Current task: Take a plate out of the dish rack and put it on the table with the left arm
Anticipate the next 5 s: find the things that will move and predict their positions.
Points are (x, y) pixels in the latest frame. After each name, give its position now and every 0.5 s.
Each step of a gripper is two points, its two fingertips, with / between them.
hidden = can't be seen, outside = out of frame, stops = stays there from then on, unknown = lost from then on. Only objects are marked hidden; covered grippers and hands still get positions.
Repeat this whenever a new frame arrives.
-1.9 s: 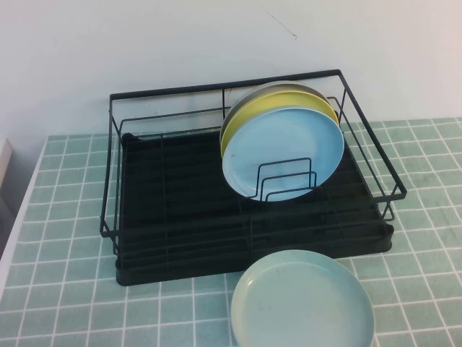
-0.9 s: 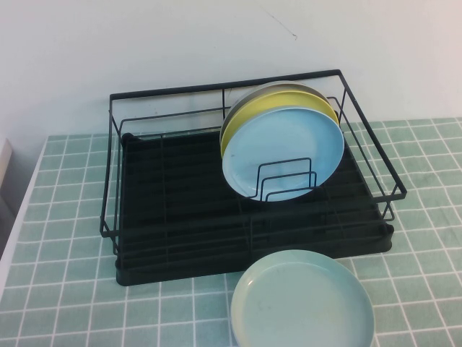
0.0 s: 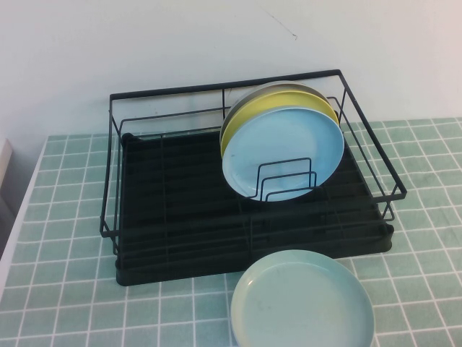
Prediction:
light blue plate: (283, 154) (283, 154) (283, 154) (283, 154) (283, 154) (283, 154) (283, 154) (283, 154) (283, 154) (283, 154) (297, 136)
robot's left gripper: outside outside outside outside (21, 232)/(21, 232) (135, 143)/(135, 143) (166, 115)/(185, 130) (220, 120)/(240, 143) (228, 134)/(249, 151) (245, 131)/(264, 144) (252, 101)/(258, 106)

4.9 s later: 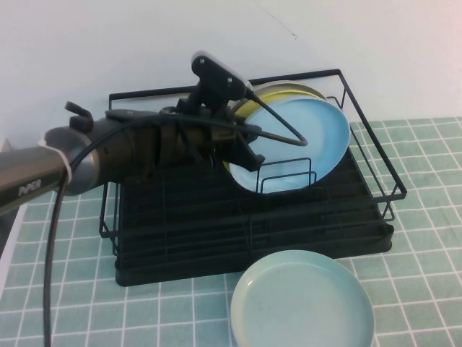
light blue plate: (289, 145) (316, 109) (300, 239) (289, 284) (287, 283) (293, 291) (298, 299) (303, 307) stops
robot's left gripper: (252, 125)/(258, 129) (253, 22)/(259, 24) (236, 216)/(242, 218) (227, 289)/(233, 288) (230, 287)/(235, 285) (236, 298)/(261, 286) (233, 267)/(266, 258) (216, 188)/(221, 189) (194, 212)/(194, 213) (205, 252)/(205, 252) (52, 258)/(52, 258)

